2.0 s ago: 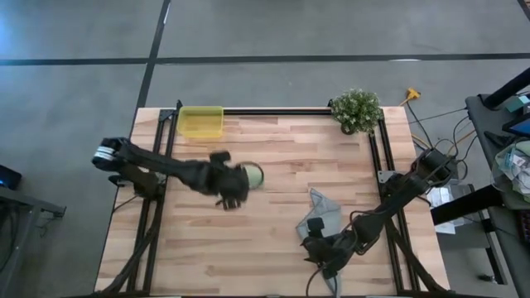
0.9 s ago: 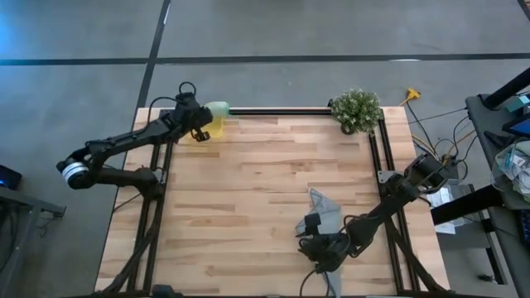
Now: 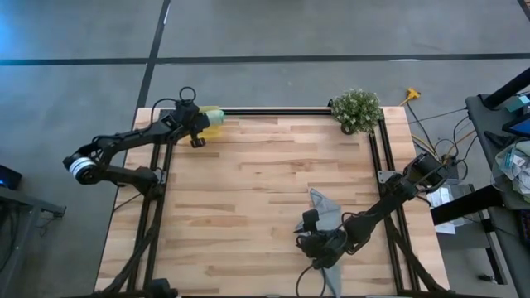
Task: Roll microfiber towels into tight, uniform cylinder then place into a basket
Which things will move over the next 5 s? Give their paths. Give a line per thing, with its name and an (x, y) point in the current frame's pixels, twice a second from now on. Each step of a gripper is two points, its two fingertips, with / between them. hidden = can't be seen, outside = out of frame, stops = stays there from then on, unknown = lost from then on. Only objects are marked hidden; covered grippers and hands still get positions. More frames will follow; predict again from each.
rolled green towel: (204, 119) (205, 126) (206, 133) (207, 140) (208, 147) stops
yellow plastic basket: (199, 123) (202, 128) (204, 133) (206, 137) (207, 140) stops
robot's left gripper: (200, 119)/(200, 120) (199, 128)/(199, 129) (208, 137)/(208, 138) (204, 145)/(204, 147) (208, 150)/(208, 151) (211, 147)/(212, 149) (213, 145)/(214, 146) (213, 145)/(214, 147) (209, 146)/(214, 153) (209, 143)/(215, 153) (196, 131)/(202, 142)

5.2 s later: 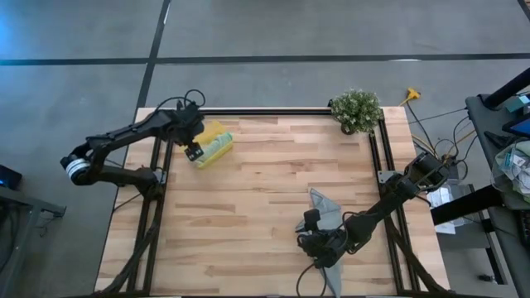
rolled green towel: (210, 147) (211, 147) (214, 150) (217, 151) (217, 151) (217, 151) (220, 151) (218, 151) (216, 152) stops
robot's left gripper: (187, 137)/(194, 147) (189, 146)/(192, 152) (195, 155)/(198, 157) (199, 160)/(200, 163) (199, 162)/(201, 164) (205, 162)/(206, 164) (210, 164)/(211, 166) (199, 157)/(200, 159) (191, 155)/(192, 157) (198, 162)/(199, 165) (201, 168)/(202, 170)
robot's right gripper: (298, 244)/(296, 232) (281, 234)/(280, 225) (246, 201)/(246, 200) (217, 178)/(217, 178) (217, 171)/(217, 171) (217, 169)/(217, 169) (216, 169)/(216, 169) (217, 170)/(217, 170) (216, 169)/(216, 169) (213, 170)/(213, 170) (211, 171)/(211, 171)

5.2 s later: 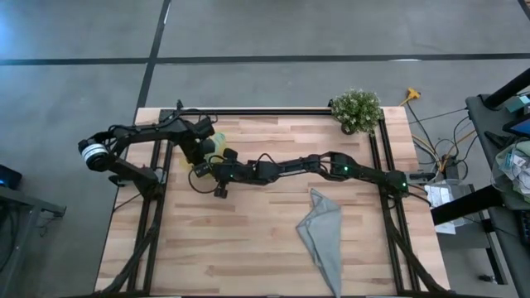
robot's left gripper: (202, 168)/(203, 171) (197, 159)/(199, 162) (198, 149)/(199, 152) (205, 146)/(206, 149) (237, 181)/(236, 185) (269, 215)/(268, 219) (295, 221)/(293, 225) (281, 217)/(279, 221) (267, 211)/(265, 215) stops
robot's right gripper: (210, 170)/(210, 170) (213, 172)/(213, 172) (221, 170)/(221, 170) (243, 161)/(243, 161) (286, 184)/(286, 184) (315, 225)/(315, 225) (334, 254)/(334, 254) (326, 287)/(327, 284) outside/(341, 291) outside/(341, 290) (344, 294)/(348, 285)

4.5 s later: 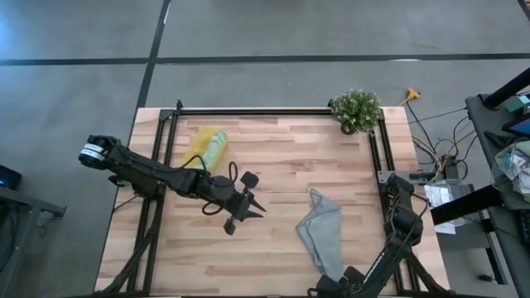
gray microfiber towel: (323, 236) (323, 235) (320, 228) (314, 218) (309, 225) (295, 238) (286, 244) (292, 242) (292, 231) stops
robot's left gripper: (265, 211)/(264, 215) (266, 210)/(265, 214) (266, 211)/(265, 215) (262, 212)/(261, 217) (267, 218)/(265, 222) (268, 216)/(267, 221) (274, 214)/(272, 218) (268, 235)/(262, 242) (277, 231)/(272, 239) (279, 223)/(276, 231) (277, 226)/(277, 226)
robot's right gripper: outside/(341, 290) (344, 294)/(348, 285) (347, 267)/(347, 267) (335, 256)/(335, 256) (320, 237)/(320, 236) (310, 226)/(311, 225) (297, 235)/(297, 234) (307, 232)/(307, 232) (304, 215)/(304, 215) stops

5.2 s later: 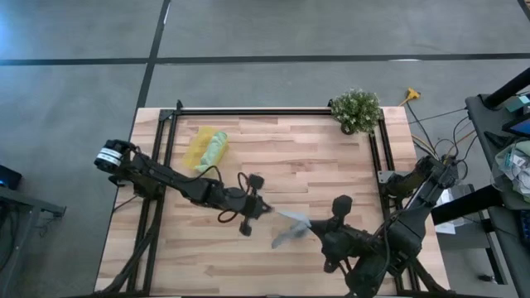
gray microfiber towel: (292, 228) (284, 221) (277, 216) (270, 212) (260, 210) (257, 214) (256, 215) (258, 208) (259, 216) stops
robot's left gripper: (274, 208)/(274, 208) (265, 193)/(265, 193) (253, 183)/(253, 183) (254, 185)/(254, 185) (255, 186)/(255, 186) (255, 191)/(255, 191) (255, 193)/(255, 193) (255, 193)/(255, 193) (251, 216)/(251, 216) (243, 197)/(243, 197) (244, 182)/(244, 182)
robot's right gripper: (307, 223)/(307, 223) (312, 232)/(312, 232) (317, 226)/(317, 226) (314, 229)/(315, 227) (295, 237)/(297, 227) (277, 237)/(279, 225) (262, 257)/(261, 246) (262, 228)/(264, 221) (274, 217)/(276, 212) (278, 220)/(279, 217) (277, 231)/(279, 223)

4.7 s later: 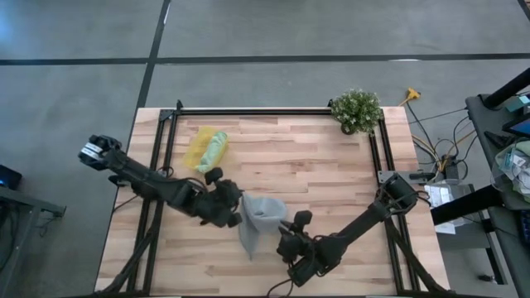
robot's left gripper: (244, 190)/(244, 190) (244, 180)/(244, 180) (243, 180)/(243, 180) (243, 180)/(243, 180) (243, 180)/(243, 180) (241, 182)/(241, 182) (238, 192)/(238, 192) (245, 196)/(245, 196) stops
robot's right gripper: (279, 225)/(280, 221) (273, 231)/(275, 222) (277, 231)/(274, 224) (275, 224)/(270, 220) (269, 225)/(268, 224) (275, 225)/(275, 225) (308, 212)/(308, 212) (307, 215)/(308, 212) (301, 227)/(302, 216) (299, 230)/(299, 221) (301, 225)/(301, 220)

